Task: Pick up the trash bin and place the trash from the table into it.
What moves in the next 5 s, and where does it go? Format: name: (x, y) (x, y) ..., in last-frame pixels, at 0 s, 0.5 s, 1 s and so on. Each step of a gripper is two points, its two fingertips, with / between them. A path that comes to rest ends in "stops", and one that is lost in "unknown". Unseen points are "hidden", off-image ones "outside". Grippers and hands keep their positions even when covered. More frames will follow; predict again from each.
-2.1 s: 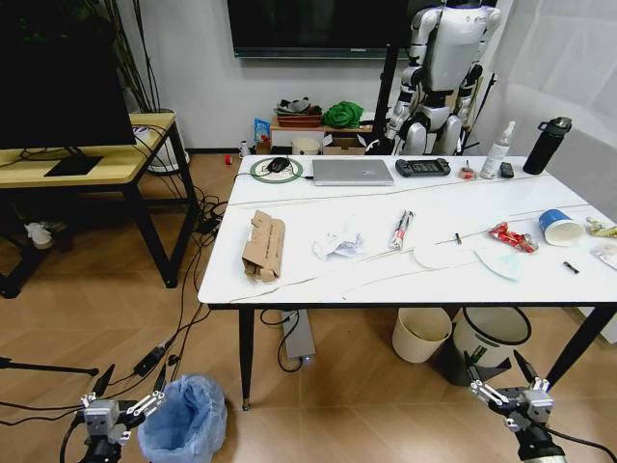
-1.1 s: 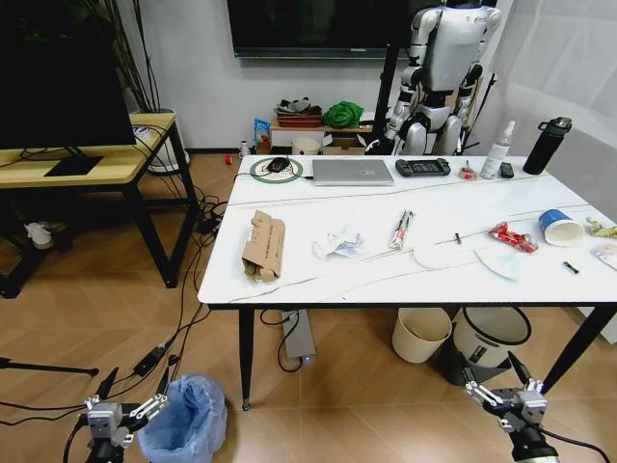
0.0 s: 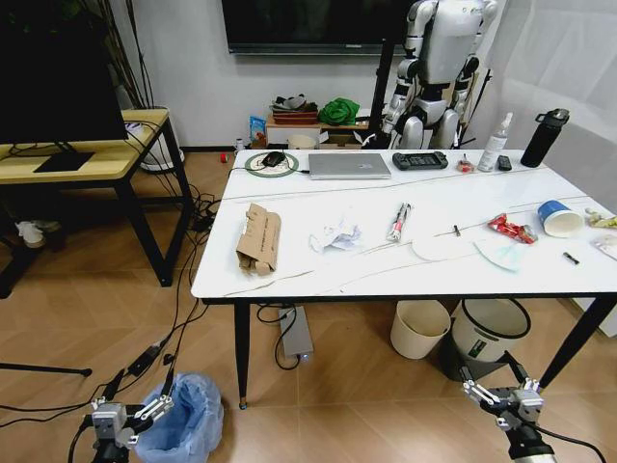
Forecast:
trash bin with blue liner: (179, 421) (178, 419) (175, 418) (173, 416) (169, 414) (166, 412) (163, 411) (161, 409) (158, 407) (155, 405) (152, 403)
long white and red wrapper: (399, 222) (401, 216) (403, 209) (405, 203) (407, 196) (409, 190) (411, 183) (413, 175) (416, 167) (418, 159) (421, 151)
crushed brown cardboard box: (258, 239) (257, 234) (256, 227) (255, 220) (254, 213) (253, 206) (252, 197) (250, 189) (249, 181) (247, 172) (246, 163)
crumpled white paper: (335, 233) (336, 228) (336, 221) (338, 215) (339, 207) (340, 200) (341, 192) (342, 184) (343, 175) (344, 167) (346, 158)
robot's left gripper: (126, 372)/(169, 371) (126, 380)/(169, 377) (122, 378)/(166, 376) (134, 379)/(177, 378) (127, 385)/(170, 384) (120, 398)/(164, 391) (118, 417)/(164, 408) (123, 417)/(167, 408) (121, 405)/(165, 399) (103, 411)/(147, 406) (94, 414)/(138, 406)
robot's right gripper: (504, 354)/(463, 357) (500, 353)/(459, 356) (495, 354)/(455, 357) (491, 355)/(451, 358) (478, 357)/(440, 359) (465, 354)/(426, 357) (457, 353)/(419, 358) (454, 351)/(415, 356) (458, 355)/(420, 359) (457, 360)/(419, 362) (449, 360)/(410, 363)

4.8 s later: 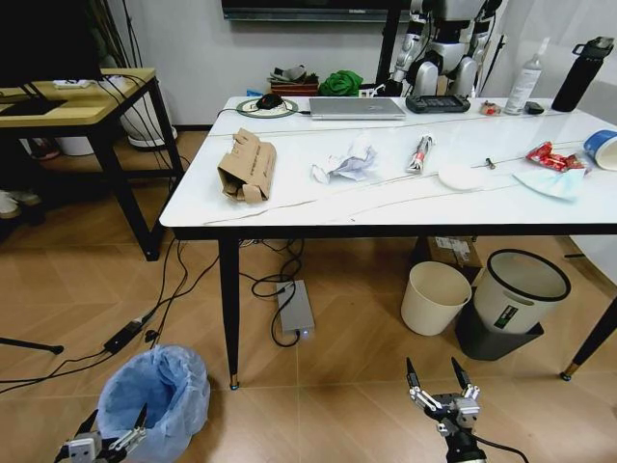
trash bin with blue liner: (153, 404) (150, 401) (149, 400) (147, 399) (147, 398) (147, 398) (143, 399) (147, 400) (172, 418) (205, 422) (253, 409)
long white and red wrapper: (419, 154) (422, 146) (424, 140) (425, 134) (425, 133) (425, 133) (425, 133) (425, 133) (425, 133) (425, 135) (423, 142)
crushed brown cardboard box: (247, 167) (246, 157) (244, 151) (243, 144) (243, 144) (243, 144) (243, 144) (243, 144) (243, 144) (243, 145) (245, 152)
crumpled white paper: (345, 162) (346, 152) (347, 146) (348, 139) (348, 139) (348, 139) (348, 139) (348, 139) (348, 139) (348, 140) (347, 148)
robot's left gripper: (99, 412)/(142, 406) (91, 416)/(135, 407) (75, 419)/(121, 409) (47, 408)/(95, 396) (68, 388)/(108, 374) (75, 406)/(114, 391) (88, 403)/(113, 394) (100, 397)/(104, 395) (126, 411)/(126, 411) (162, 393)/(163, 393) (204, 387)/(204, 387)
robot's right gripper: (450, 361)/(412, 363) (445, 359)/(407, 362) (430, 357)/(393, 361) (429, 361)/(392, 364) (428, 372)/(391, 374) (429, 370)/(393, 371) (427, 367)/(390, 369) (426, 362)/(390, 365) (425, 362)/(389, 365) (422, 366)/(385, 369) (446, 375)/(408, 375)

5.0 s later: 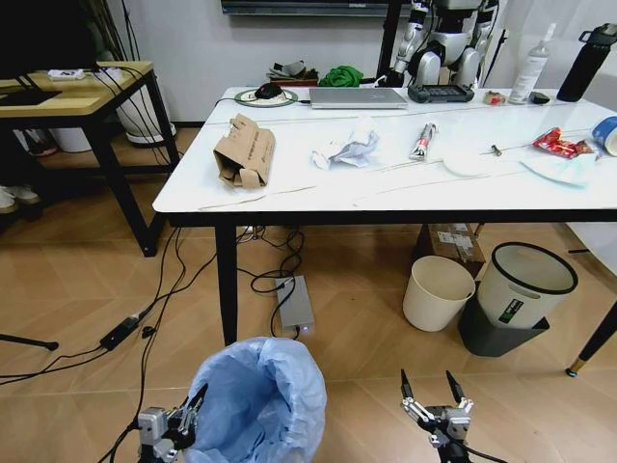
long white and red wrapper: (423, 142) (420, 151) (416, 162) (415, 169) (412, 176) (410, 184) (408, 191) (406, 198) (404, 205) (402, 211) (400, 217)
crushed brown cardboard box: (245, 152) (246, 164) (248, 175) (249, 183) (250, 191) (252, 199) (253, 207) (254, 214) (255, 222) (256, 228) (257, 235)
crumpled white paper: (347, 148) (345, 159) (343, 170) (341, 178) (341, 186) (340, 194) (339, 202) (338, 209) (337, 216) (337, 223) (336, 229)
robot's right gripper: (446, 375)/(408, 375) (450, 376)/(411, 376) (442, 374)/(404, 375) (443, 369)/(404, 371) (437, 364)/(398, 366) stops

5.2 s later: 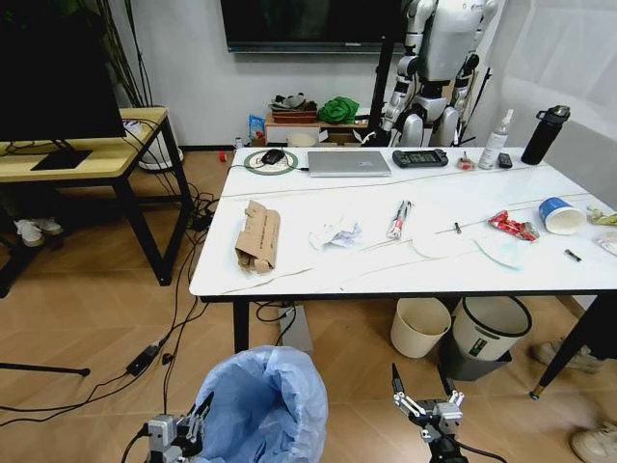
trash bin with blue liner: (258, 416) (260, 416) (261, 416) (261, 416) (262, 415) (264, 414) (261, 414) (251, 417) (244, 418) (241, 412) (243, 409)
long white and red wrapper: (399, 220) (398, 225) (396, 231) (394, 237) (392, 242) (392, 245) stops
crushed brown cardboard box: (257, 237) (258, 243) (260, 249) (260, 255) (261, 260) (262, 264) stops
crumpled white paper: (335, 231) (334, 237) (334, 243) (333, 249) (333, 254) (333, 258) stops
robot's left gripper: (209, 396)/(209, 396) (211, 395)/(212, 395) (212, 395)/(212, 395) (212, 395)/(212, 395) (213, 394)/(213, 394) (213, 393)/(213, 393) (212, 393)/(212, 393) (202, 387)/(203, 387) (191, 397)/(191, 397) stops
robot's right gripper: (435, 367)/(396, 369) (444, 366)/(404, 368) (460, 369)/(420, 371) (450, 368)/(410, 370) (451, 369)/(411, 370) (450, 369)/(411, 370) (451, 369)/(411, 371) (460, 364)/(420, 367) (501, 308)/(460, 304) (464, 223)/(431, 219) (410, 231)/(380, 229)

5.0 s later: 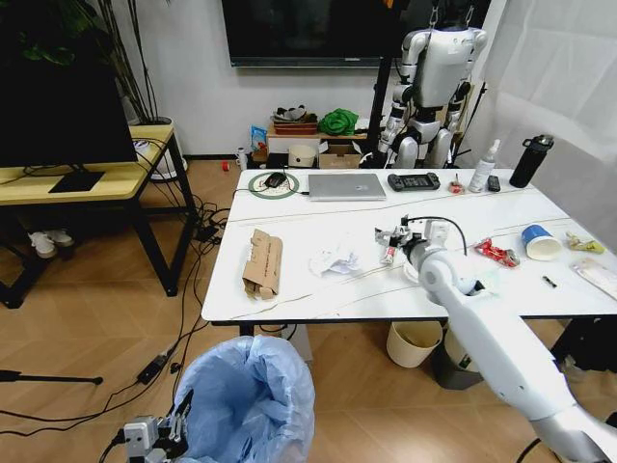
trash bin with blue liner: (243, 409) (244, 405) (243, 406) (245, 404) (249, 402) (246, 397) (243, 393) (236, 398) (227, 402) stops
long white and red wrapper: (391, 247) (391, 247) (391, 246) (384, 231) (331, 202) (230, 287) (212, 369) (226, 422) (219, 429) stops
robot's left gripper: (189, 394)/(189, 394) (189, 390)/(189, 390) (189, 392)/(189, 391) (191, 388)/(191, 388) (195, 386)/(195, 386) (188, 378)/(188, 378) (187, 372)/(187, 372) (186, 384)/(186, 384) (169, 388)/(169, 388) stops
robot's right gripper: (410, 231)/(380, 229) (399, 253)/(372, 252) (396, 255)/(385, 254) (397, 248)/(397, 248) (344, 226)/(344, 226) (258, 336)/(257, 336) (252, 353)/(248, 360) (282, 262)/(258, 276) (259, 240)/(223, 252) (260, 259)/(227, 275) (265, 269)/(247, 279)

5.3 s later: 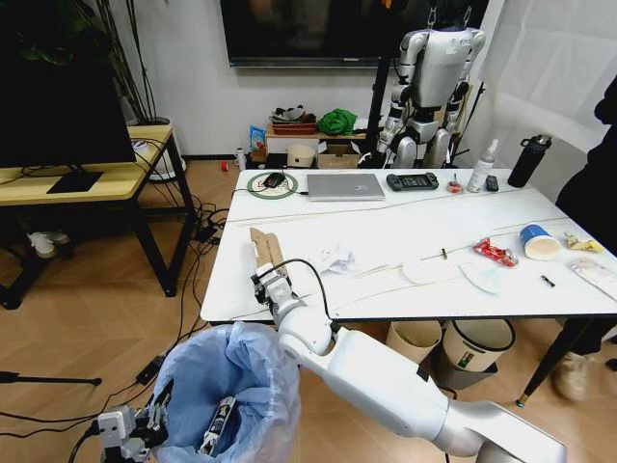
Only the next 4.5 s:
trash bin with blue liner: (227, 399) (229, 395) (230, 391) (232, 388) stops
crushed brown cardboard box: (270, 261) (243, 223) (179, 289) (176, 358) (218, 387) (229, 392) stops
crumpled white paper: (333, 259) (333, 259) (333, 259) (333, 259) (333, 259) (333, 259) (333, 258) (337, 257) (333, 254) (290, 253)
robot's left gripper: (169, 384)/(169, 384) (171, 379)/(171, 379) (173, 375)/(173, 375) stops
robot's right gripper: (267, 272)/(259, 276) (264, 241)/(264, 241) (223, 308)/(223, 308) (220, 370)/(217, 374) (269, 290)/(244, 311) (365, 235)/(334, 240) (354, 257)/(327, 254) (349, 261)/(335, 261) (339, 262)/(338, 262) (311, 250)/(311, 250)

